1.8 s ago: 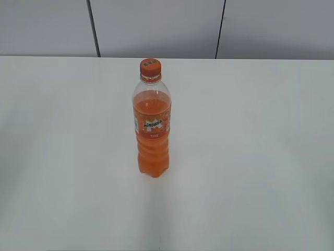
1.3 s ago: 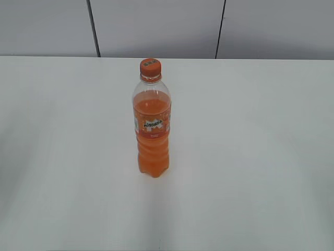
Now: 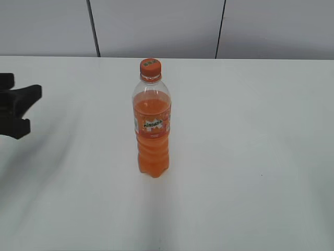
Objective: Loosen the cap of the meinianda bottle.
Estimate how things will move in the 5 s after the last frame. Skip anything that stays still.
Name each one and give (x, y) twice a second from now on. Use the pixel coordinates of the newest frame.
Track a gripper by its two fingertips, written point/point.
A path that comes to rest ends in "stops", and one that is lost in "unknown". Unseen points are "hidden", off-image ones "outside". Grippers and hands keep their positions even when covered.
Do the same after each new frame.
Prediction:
robot's left gripper: (14, 83)/(32, 89) (79, 118)/(89, 130) (96, 120)/(109, 140) (124, 120)/(131, 142) (149, 112)/(155, 134) (153, 125)/(159, 147) (154, 128)/(158, 145) stops

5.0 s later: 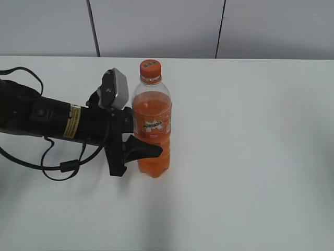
robot's right gripper: outside outside (312, 19)/outside (216, 24)/(241, 20) (147, 45)/(173, 38) (141, 57)/(165, 50) (140, 69)/(163, 61) (143, 72)/(166, 64) (140, 74)/(161, 67) (142, 74)/(161, 68) (145, 74)/(160, 69)

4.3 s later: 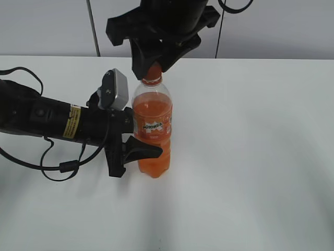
robot's right gripper: (142, 74)/(161, 67) (145, 74)/(161, 69) (146, 75)/(159, 68) (152, 78)/(155, 64) (156, 78)/(151, 64) (158, 77)/(148, 63) (157, 78)/(146, 64) (158, 77)/(147, 63) (161, 76)/(145, 65) (162, 73)/(144, 67) (159, 71)/(141, 71)

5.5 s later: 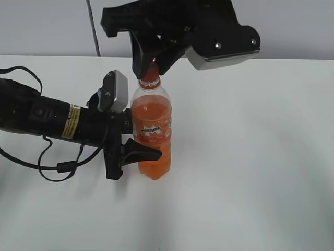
orange bottle cap: (149, 73) (191, 40) (234, 8) hidden hidden (303, 47) (290, 105) (272, 128) (265, 133) (261, 137) (258, 140)
robot's right gripper: (156, 69)/(139, 72) (164, 47)/(148, 51) (239, 4)/outside outside outside (296, 44)/(312, 41) (282, 110)/(296, 108) (267, 128)/(279, 126) (263, 138)/(275, 136) (257, 140)/(282, 136) (267, 123)/(295, 119)

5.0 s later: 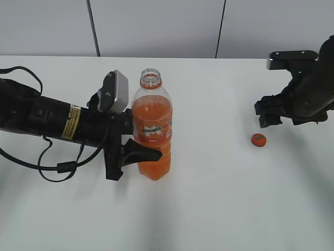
robot's left gripper: (155, 134)/(157, 149) (155, 134)/(157, 149) (156, 134)/(157, 156) (141, 132)/(140, 158) (94, 91)/(100, 115) (16, 60)/(41, 76) outside/(28, 40) outside/(15, 31) outside/(10, 24) outside outside
robot's right gripper: (265, 124)/(293, 120) (287, 117)/(319, 113) (311, 98)/outside (327, 86)/outside outside (329, 50)/outside outside outside (305, 8)/outside outside outside

